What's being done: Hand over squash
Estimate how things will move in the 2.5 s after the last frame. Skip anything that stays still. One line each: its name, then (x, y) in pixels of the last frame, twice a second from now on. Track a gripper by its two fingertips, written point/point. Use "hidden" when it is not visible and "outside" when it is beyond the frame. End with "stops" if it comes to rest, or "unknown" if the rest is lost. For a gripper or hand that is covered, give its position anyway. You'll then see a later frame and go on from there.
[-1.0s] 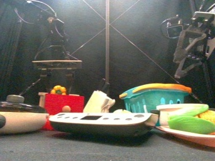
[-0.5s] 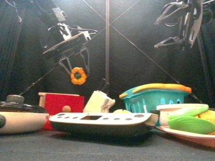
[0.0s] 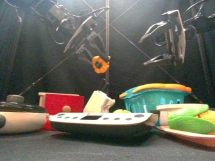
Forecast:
orange toy squash: (100, 65) (118, 62) (126, 59) (129, 60) (131, 62) (132, 61)
left gripper: (95, 66)/(110, 57) (112, 64)/(127, 52) (120, 61)/(135, 49) (124, 61)/(139, 52) (124, 63)/(140, 56) (124, 63)/(140, 54)
right gripper: (139, 42)/(144, 64) (135, 45)/(140, 67) (130, 41)/(134, 67) (132, 41)/(133, 69) (130, 48)/(134, 68) (128, 50)/(134, 68)

